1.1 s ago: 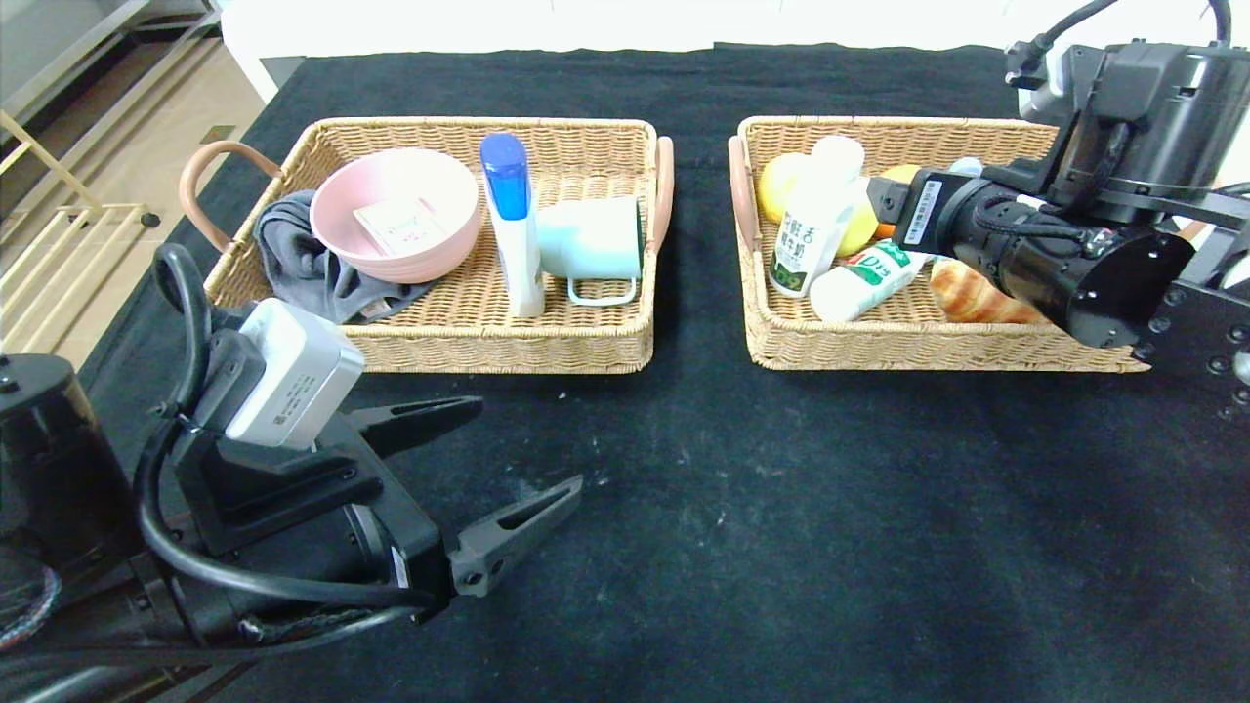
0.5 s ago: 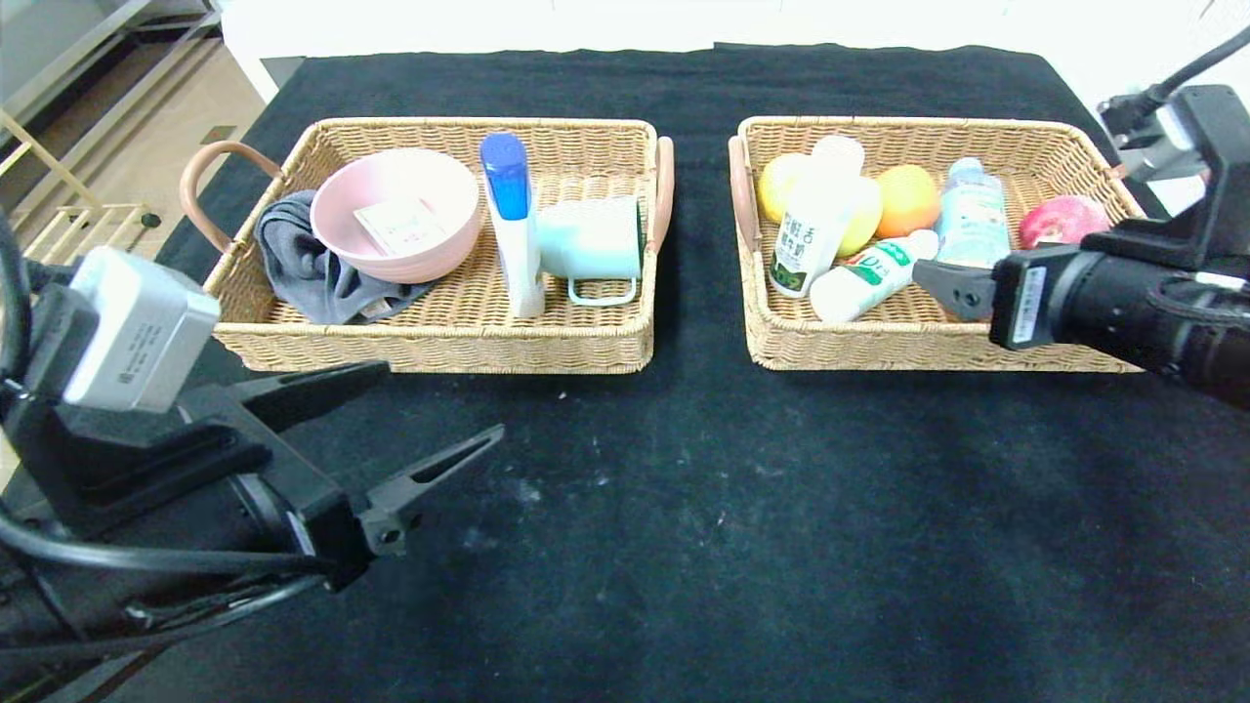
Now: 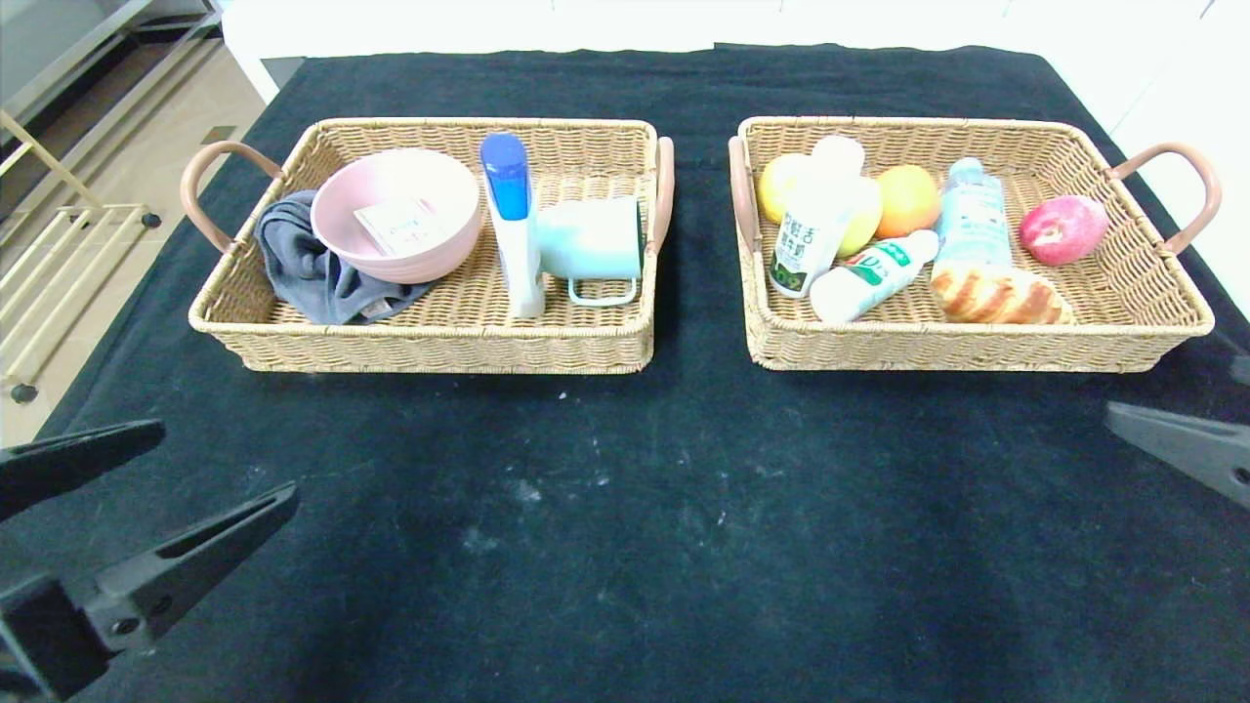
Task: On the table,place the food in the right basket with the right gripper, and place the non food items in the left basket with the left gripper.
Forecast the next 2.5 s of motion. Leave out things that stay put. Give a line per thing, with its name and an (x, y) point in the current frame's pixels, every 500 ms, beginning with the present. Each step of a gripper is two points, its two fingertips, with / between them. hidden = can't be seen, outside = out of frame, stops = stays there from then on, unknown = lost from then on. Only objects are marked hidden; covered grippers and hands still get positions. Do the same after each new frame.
robot's left gripper: (175, 431)/(296, 496) outside/(47, 637) outside outside outside outside
robot's right gripper: (1105, 408)/(1228, 365) outside outside outside outside outside

